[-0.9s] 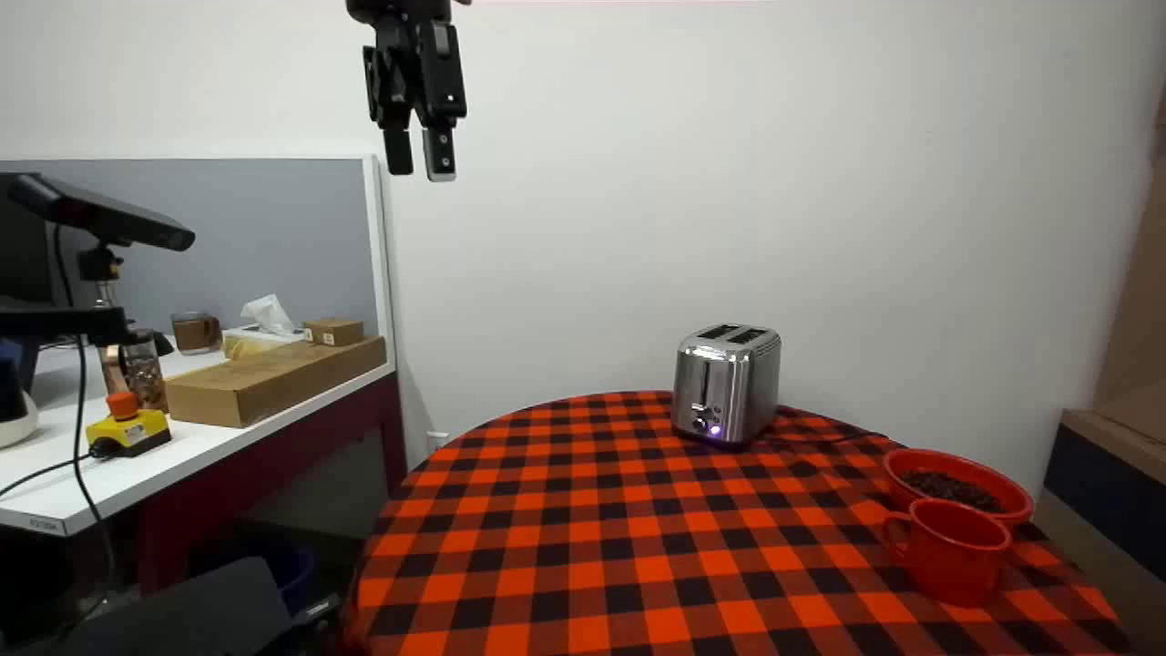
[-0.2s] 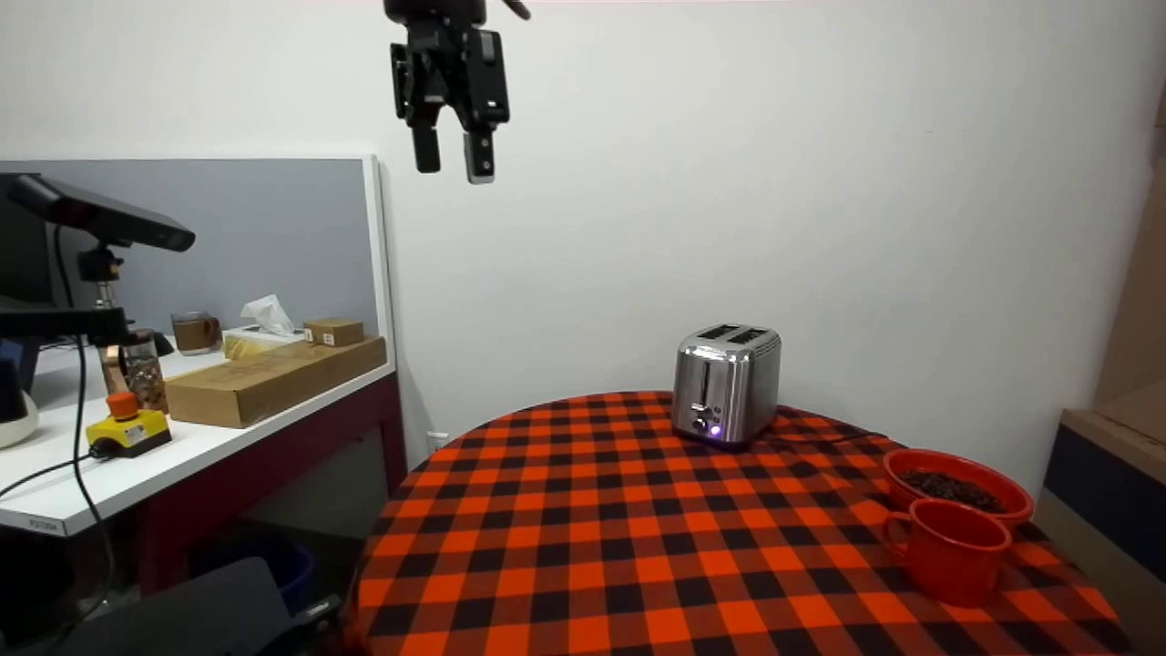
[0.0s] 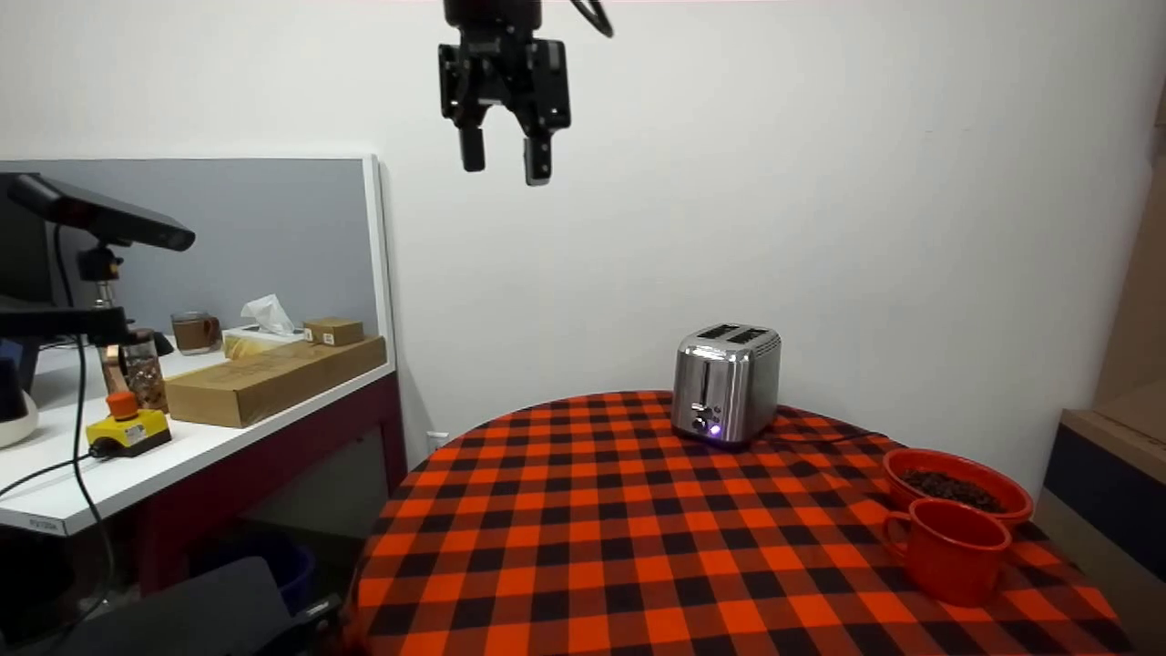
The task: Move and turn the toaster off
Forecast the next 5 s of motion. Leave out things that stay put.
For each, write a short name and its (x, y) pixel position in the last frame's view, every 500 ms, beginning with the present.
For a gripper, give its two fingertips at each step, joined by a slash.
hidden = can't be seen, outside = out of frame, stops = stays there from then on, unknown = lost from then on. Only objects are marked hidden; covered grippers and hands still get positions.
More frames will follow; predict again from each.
gripper: (538, 186)/(480, 175) (645, 193)/(578, 192) (700, 214)/(637, 229) (733, 269)/(675, 285) (736, 313)/(680, 324) (737, 311)/(680, 322) (751, 308)/(698, 317) (756, 337)/(708, 346) (764, 375)/(717, 382) (764, 389)/(715, 397) (769, 400)/(718, 410)

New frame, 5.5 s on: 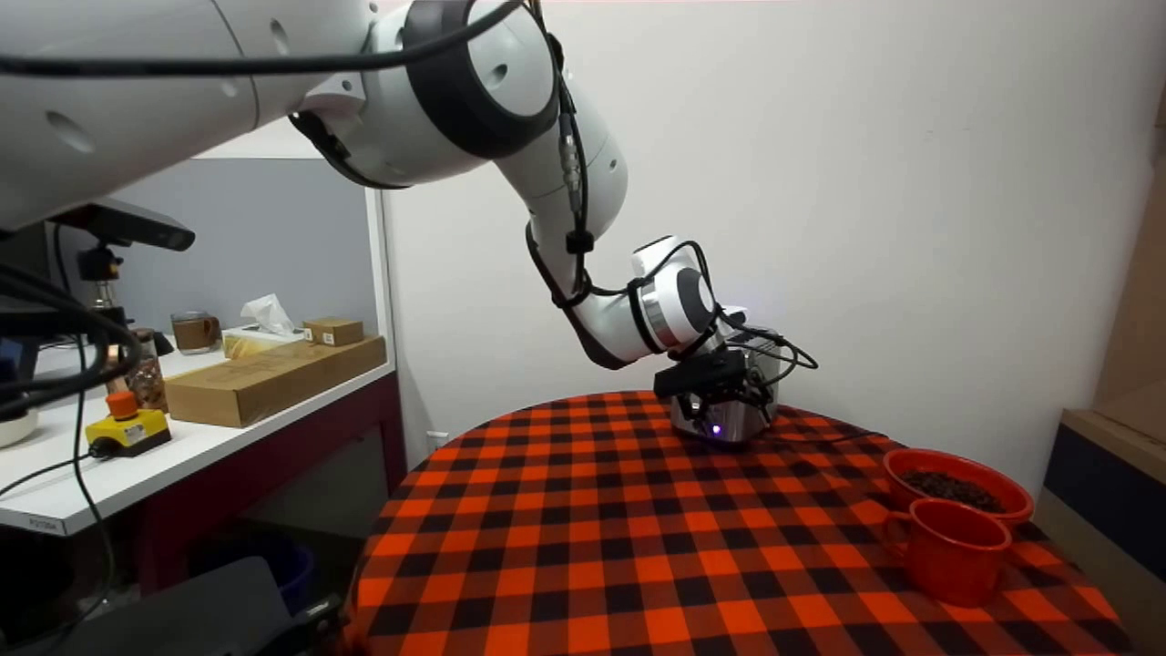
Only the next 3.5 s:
gripper: (764, 424)/(714, 435) (760, 427)/(711, 437) (764, 427)/(717, 438) (764, 428)/(718, 438) (768, 423)/(722, 433) (765, 421)/(719, 429) (734, 400)/(685, 401) (715, 351)/(669, 347)

